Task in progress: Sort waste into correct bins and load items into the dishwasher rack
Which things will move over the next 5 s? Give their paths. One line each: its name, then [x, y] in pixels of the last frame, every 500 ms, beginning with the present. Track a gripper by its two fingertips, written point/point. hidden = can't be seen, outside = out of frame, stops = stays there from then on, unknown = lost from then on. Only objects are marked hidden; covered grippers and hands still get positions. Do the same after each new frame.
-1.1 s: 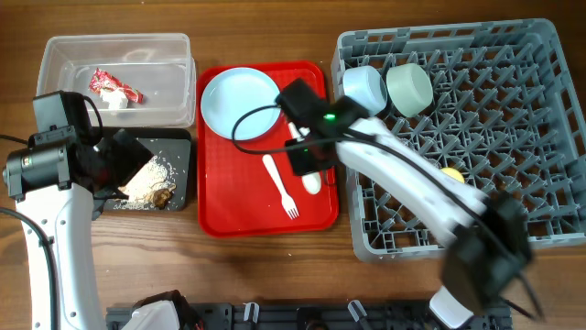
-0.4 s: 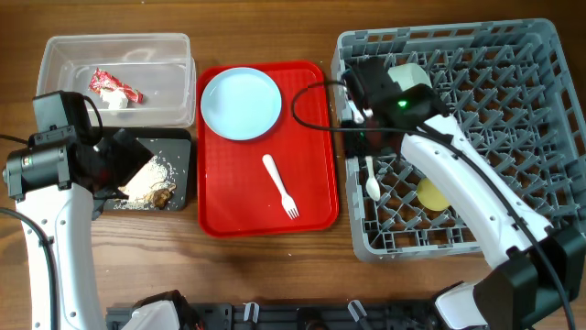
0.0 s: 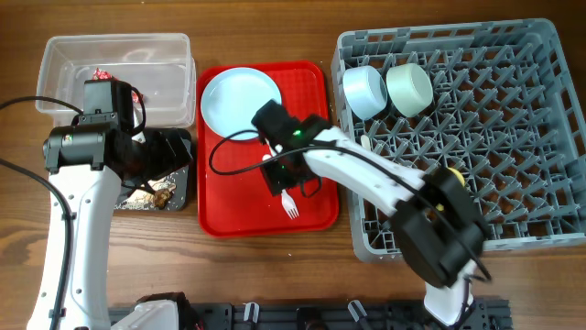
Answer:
white plastic fork: [280, 187] [310, 180] [350, 170] [361, 168] stops
light blue plate: [241, 104] [241, 104] [241, 104] [241, 104] [246, 107] [290, 132] [384, 138] [407, 144] [407, 143] [407, 140] [407, 138]
robot's left gripper: [141, 181]/[186, 156] [141, 181]/[186, 156] [142, 180]/[186, 156] [142, 180]/[186, 155] [142, 180]/[186, 156] [142, 180]/[186, 156] [141, 178]/[186, 154] [147, 172]/[190, 147] [183, 176]/[229, 167] [168, 195]/[217, 191] [168, 195]/[216, 191]
robot's right gripper: [273, 186]/[294, 177] [298, 177]/[299, 177] [369, 170]/[377, 169] [273, 85]/[302, 80] [276, 127]/[286, 128] [331, 115]/[331, 115] [472, 127]/[472, 127] [396, 125]/[443, 133] [371, 158]/[417, 153] [386, 192]/[434, 182] [417, 167]/[472, 157]

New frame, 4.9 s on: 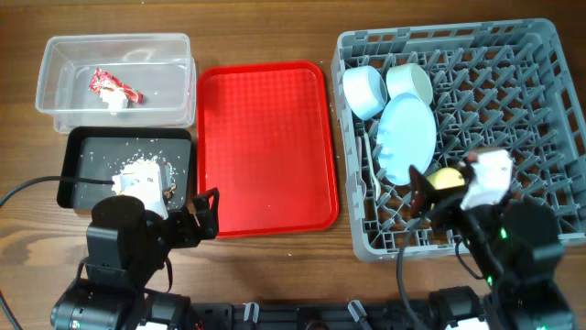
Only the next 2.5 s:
robot's left gripper: [168, 195]/[216, 191] [168, 196]/[216, 192] [168, 196]/[216, 192] [149, 199]/[197, 191] [151, 176]/[195, 173] [151, 176]/[195, 173]

